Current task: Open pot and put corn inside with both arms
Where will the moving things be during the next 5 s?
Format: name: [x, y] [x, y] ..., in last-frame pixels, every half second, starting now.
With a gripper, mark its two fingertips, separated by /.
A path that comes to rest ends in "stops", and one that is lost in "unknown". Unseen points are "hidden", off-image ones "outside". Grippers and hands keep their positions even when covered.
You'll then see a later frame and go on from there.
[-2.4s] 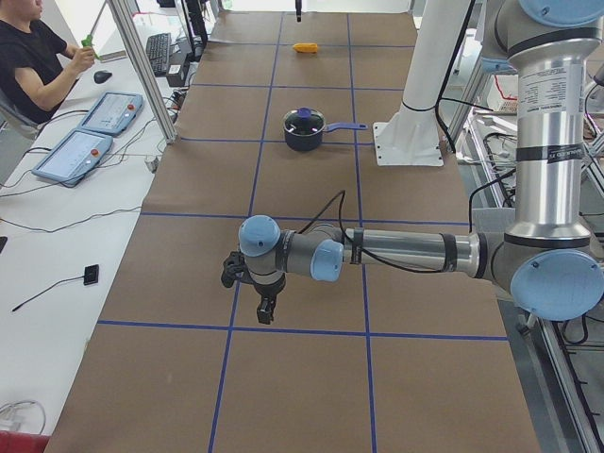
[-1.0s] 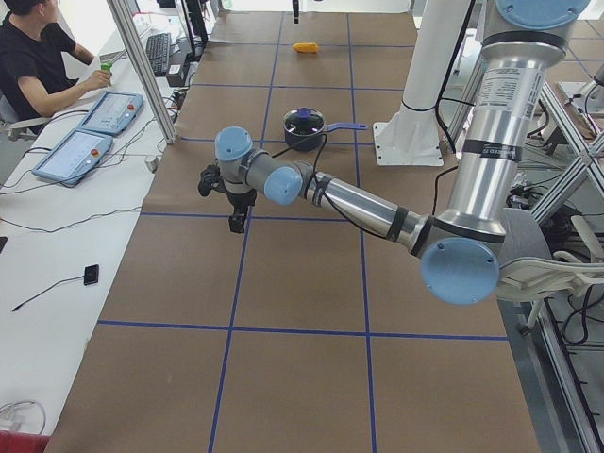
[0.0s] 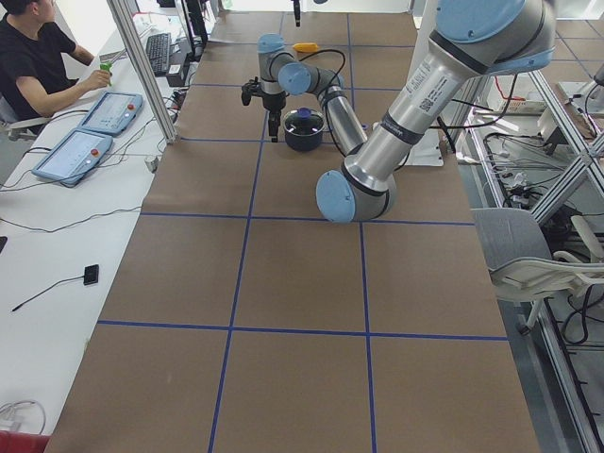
glass lid with blue knob: [304, 121] [304, 121] [304, 121] [304, 121] [304, 121] [304, 120] [302, 119] [290, 123] [278, 126] [270, 129] [268, 132]
robot's left gripper: [275, 142]/[278, 127] [291, 125]/[292, 110] [301, 120]/[303, 106] [304, 120]/[306, 106] [304, 121]/[305, 108] [304, 119]/[305, 108] [304, 117]/[305, 107] [293, 110]/[294, 99] [278, 119]/[280, 107] [267, 129]/[270, 117] [265, 133]/[269, 121]
robot's right gripper: [298, 25]/[297, 17] [299, 26]/[299, 18] [300, 27]/[300, 20] [301, 27]/[300, 20] [301, 27]/[300, 20] [301, 28]/[300, 21] [301, 29]/[301, 21] [303, 33]/[302, 26] [309, 40]/[307, 32] [312, 45]/[308, 37] [312, 48]/[308, 40]

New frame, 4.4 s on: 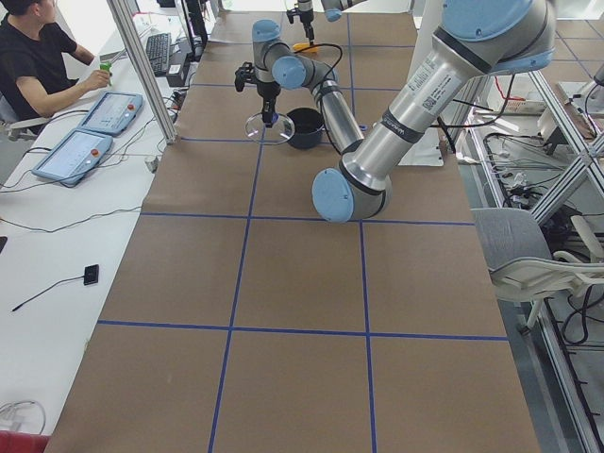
glass lid with blue knob: [270, 128] [269, 131] [267, 134] [266, 136] [267, 139] [266, 150] [269, 176] [272, 199] [274, 210] [276, 215] [276, 219]
yellow corn cob: [305, 47] [305, 47] [305, 47] [303, 47] [296, 49] [290, 62] [297, 74] [304, 87] [310, 99] [309, 105] [305, 111]
robot's left gripper: [269, 127]/[272, 115] [265, 133]/[268, 120] [265, 133]/[269, 121] [265, 135]/[269, 123] [266, 137]/[270, 125] [265, 149]/[270, 137] [265, 173]/[272, 161] [270, 201]/[277, 187] [272, 212]/[279, 198] stops
robot's right gripper: [312, 44]/[308, 36] [312, 47]/[308, 39] [312, 49]/[308, 41] [307, 49]/[305, 46] [298, 50]/[296, 47] [293, 63]/[292, 60] [298, 80]/[295, 78] [309, 89]/[306, 88] [319, 104]/[316, 102] [312, 109]/[309, 107] [308, 111]/[305, 109]

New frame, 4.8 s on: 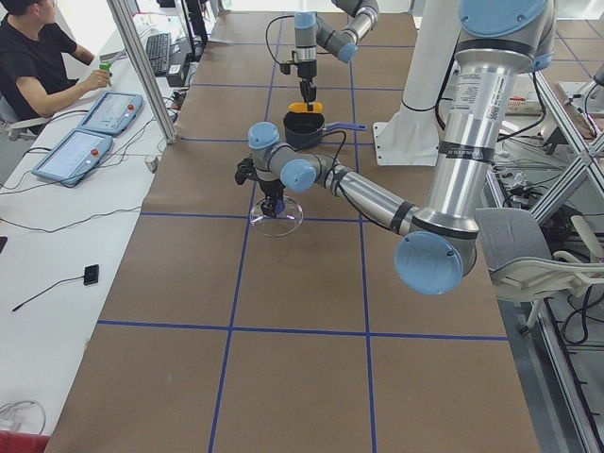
glass lid with blue knob: [277, 215] [275, 224] [274, 232] [273, 235] [272, 235] [272, 236] [273, 236] [273, 237] hidden hidden hidden
yellow corn cob: [305, 107] [304, 116] [304, 125] stops
robot's left gripper: [273, 216]/[280, 202] [274, 221]/[281, 206] [272, 234]/[279, 220] [269, 236]/[276, 221] [269, 235]/[276, 221] [268, 235]/[277, 218] [260, 234]/[269, 213] [242, 260]/[254, 236] [253, 297]/[265, 270] [255, 305]/[267, 277] [256, 307]/[267, 279]
robot's right gripper: [309, 110]/[306, 108] [306, 109]/[301, 104] [300, 104]/[294, 99] [298, 104]/[293, 98] [297, 103]/[292, 98] [292, 98]/[288, 93] [283, 89]/[280, 84] [271, 76]/[270, 69] [270, 64]/[269, 57] [270, 39]/[269, 30] [268, 18]/[269, 9]

